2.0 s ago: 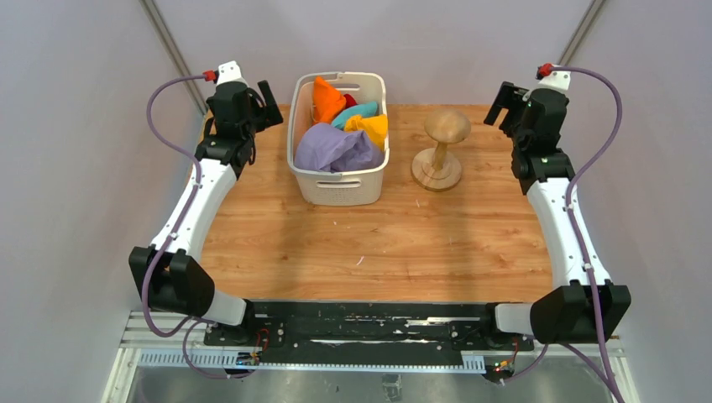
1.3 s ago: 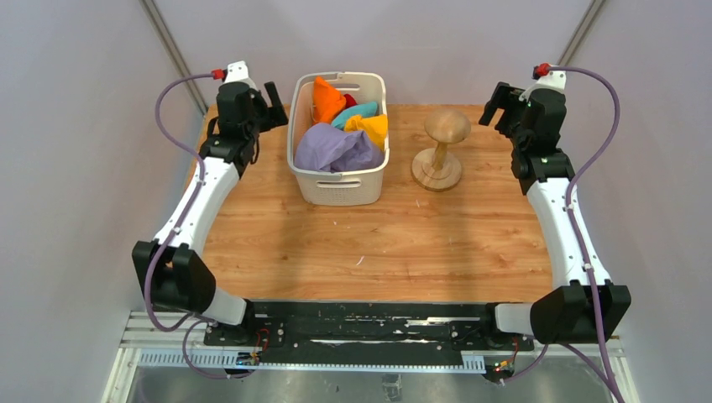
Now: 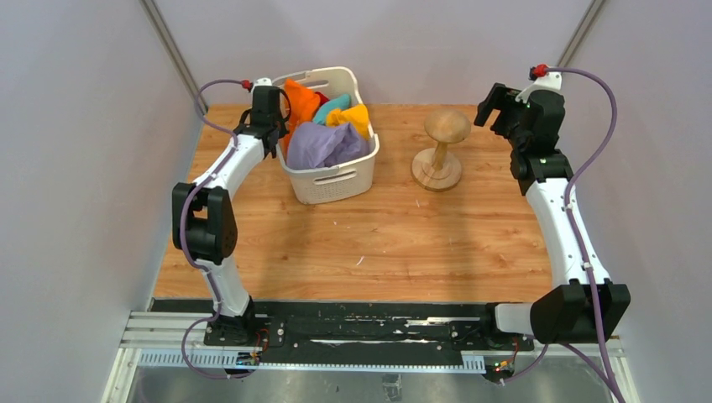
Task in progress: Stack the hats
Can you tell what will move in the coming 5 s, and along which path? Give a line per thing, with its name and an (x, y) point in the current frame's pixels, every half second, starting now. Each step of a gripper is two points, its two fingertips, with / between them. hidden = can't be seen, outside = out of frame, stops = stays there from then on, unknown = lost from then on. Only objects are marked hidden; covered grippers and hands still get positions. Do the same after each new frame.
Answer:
white plastic basket: (326, 136) (292, 128) (266, 118) stops
purple bucket hat: (326, 147) (305, 132) (290, 115) (287, 110) (287, 109) (290, 110) (290, 110) (291, 111) (291, 112) (300, 101) (313, 80)
yellow bucket hat: (349, 121) (309, 103) (286, 88) (282, 84) (282, 84) (283, 87) (283, 87) (283, 87) (283, 89) hidden (291, 107)
orange hat: (300, 107) (256, 112) (222, 109) (217, 106) (217, 106) (220, 108) (226, 109) stops
teal hat: (332, 109) (283, 101) (254, 95) (249, 92) (249, 91) hidden hidden hidden (254, 98) (254, 98) hidden
dark red hat: (322, 100) hidden hidden hidden hidden hidden (264, 122) (264, 122) hidden hidden hidden
robot's left gripper: (273, 128)/(274, 128) (238, 144)/(239, 142) (234, 135)/(235, 134) (235, 129)/(235, 128) (230, 127)/(237, 114) (230, 112)/(243, 92) (230, 84)/(249, 61) (277, 68)/(303, 59) (287, 104)/(311, 98) (302, 96)/(302, 96) (295, 52)/(295, 52)
robot's right gripper: (481, 105)/(514, 113) (479, 105)/(511, 112) (479, 107)/(511, 114) (478, 107)/(509, 114) (477, 106)/(508, 114) (473, 107)/(504, 114) (472, 107)/(503, 114) (472, 107)/(503, 114) (472, 107)/(503, 114) (472, 110)/(503, 117) (492, 125)/(521, 135)

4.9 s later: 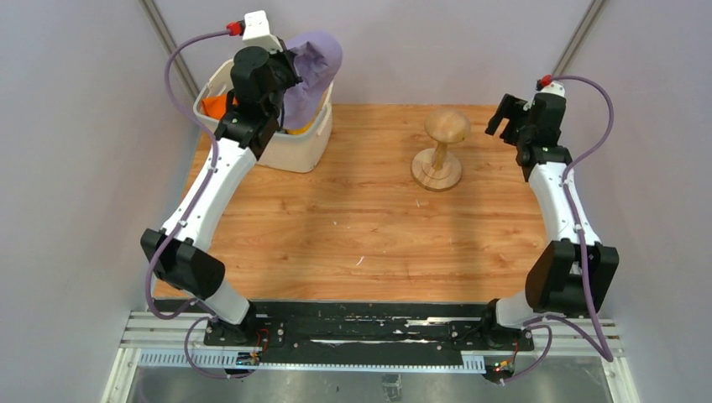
purple bucket hat: (308, 80) (343, 82) (360, 82) (369, 82) (368, 85) (376, 85) (401, 91) (428, 111) (433, 122) (423, 138) (449, 197)
wooden hat stand: (441, 150) (441, 150) (441, 150) (438, 149) (428, 146) (417, 145) stops
robot's left gripper: (291, 54)/(291, 54) (324, 54)/(324, 54) (343, 51)/(343, 51) (347, 55)/(347, 55) (347, 56)/(347, 56) (351, 57)/(351, 57) (389, 53)/(389, 53) (413, 76)/(413, 76) (413, 94)/(416, 93) (398, 102)/(416, 99) (389, 98)/(408, 95)
robot's right gripper: (491, 122)/(521, 132) (473, 153)/(499, 163) (462, 161)/(485, 171) (444, 163)/(465, 173) (431, 162)/(450, 171) (420, 164)/(439, 172) (459, 145)/(484, 155) (477, 137)/(503, 149) (480, 125)/(507, 135) (477, 109)/(503, 117) (470, 105)/(493, 114)

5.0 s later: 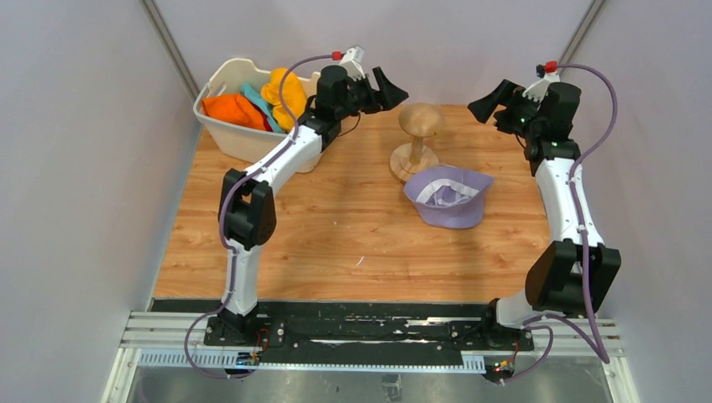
purple bucket hat: (449, 197) (449, 197) (457, 192) (464, 186) (476, 163) (447, 128) (415, 117) (413, 131) (411, 138) (413, 140) (415, 142)
robot's left gripper: (389, 97)/(407, 94) (388, 114)/(411, 117) (384, 102)/(410, 112) (379, 109)/(405, 120) (373, 106)/(401, 117) (333, 88)/(364, 94) (323, 99)/(353, 104) (324, 101)/(354, 105) (322, 103)/(352, 106) (318, 105)/(348, 108) (307, 102)/(338, 103)
robot's right gripper: (470, 105)/(493, 114) (475, 132)/(500, 145) (470, 185)/(493, 200) (479, 190)/(480, 190) (486, 135)/(487, 136) (454, 92)/(454, 92) (409, 95)/(410, 95) (407, 136)/(408, 136) (387, 154)/(387, 154) (378, 165)/(378, 165) (376, 170)/(377, 169)

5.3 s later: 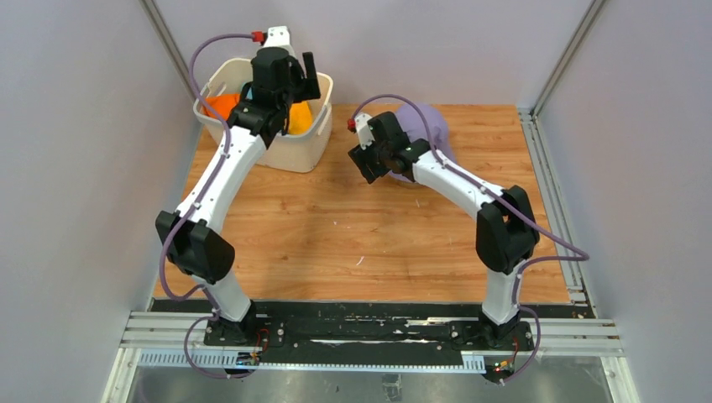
yellow bucket hat: (290, 105) (292, 105) (294, 105) (292, 90) (290, 58) (319, 51) (350, 72) (361, 92) (377, 96) (398, 111) (415, 125)
teal hat: (260, 107) (263, 109) (263, 109) (268, 111) (275, 114) (275, 113) (276, 114) (276, 113) (274, 111) stops
robot's left gripper: (281, 84)/(313, 80) (270, 97)/(295, 89) (269, 105)/(291, 96) (284, 110)/(285, 110) (266, 32)/(266, 32) (303, 39)/(303, 39) (345, 68)/(346, 68) (346, 77)/(346, 77) (355, 80)/(365, 76) (367, 95)/(382, 88) (359, 91)/(375, 86)
robot's right gripper: (364, 174)/(378, 162) (368, 138)/(387, 124) (381, 130)/(402, 117) (383, 130)/(404, 117) (387, 129)/(407, 118) (396, 90)/(411, 84) (380, 85)/(388, 84) (381, 74)/(381, 74) (400, 71)/(400, 71) (435, 99)/(435, 99) (451, 119)/(451, 119)

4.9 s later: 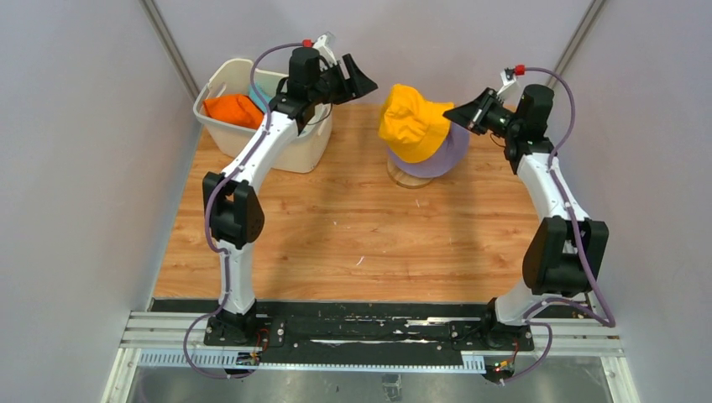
purple bucket hat: (427, 141) (413, 143) (409, 143) stops
robot's left gripper: (360, 91)/(376, 85) (358, 96)/(375, 91) (356, 100)/(374, 95) (361, 118)/(379, 114) (368, 137)/(377, 134) (365, 138)/(375, 134) (358, 131)/(368, 125) (364, 133)/(369, 128) (379, 126)/(381, 124) (380, 127)/(380, 127) (377, 130)/(377, 130)
robot's right gripper: (445, 114)/(446, 114) (455, 134)/(455, 134) (449, 135)/(449, 136) (445, 137)/(446, 137) (445, 137)/(445, 137) (445, 137)/(446, 137) (445, 137)/(446, 137) (445, 137)/(446, 137) (445, 137)/(446, 137) (444, 140)/(444, 140) (441, 141)/(441, 141)

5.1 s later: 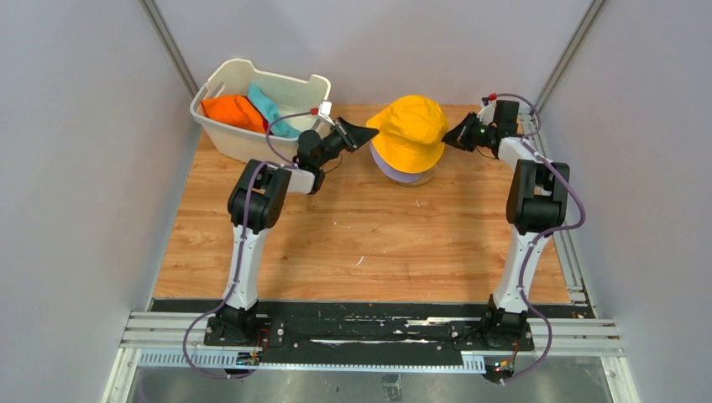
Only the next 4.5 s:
white plastic basket: (261, 116) (261, 116) (258, 117) (254, 118) (254, 118) (250, 117) (241, 116) (229, 116) stops
orange hat: (231, 111) (231, 111) (228, 112) (225, 114) (225, 114) (222, 113) (212, 112) (197, 112) stops
teal hat: (267, 109) (267, 109) (265, 111) (263, 112) (262, 112) (258, 110) (253, 112) (248, 117) stops
dark red hat: (264, 124) (264, 124) (260, 125) (255, 126) (255, 126) (253, 125) (245, 124) (234, 124) stops
robot's left gripper: (376, 131)/(376, 131) (376, 130)/(376, 130) (367, 136)/(375, 130) (355, 145)/(368, 136) (353, 135)/(370, 128) (326, 120)/(347, 114) (301, 110)/(322, 103) (266, 51)/(287, 41) (237, 128)/(250, 119) (228, 119)/(242, 109)
robot's right gripper: (441, 139)/(441, 140) (442, 133)/(443, 134) (441, 133)/(447, 138) (461, 119)/(475, 127) (469, 115)/(485, 123) (470, 112)/(486, 119) (468, 111)/(484, 118) (464, 111)/(479, 118) (461, 110)/(477, 115) (458, 108)/(473, 114)

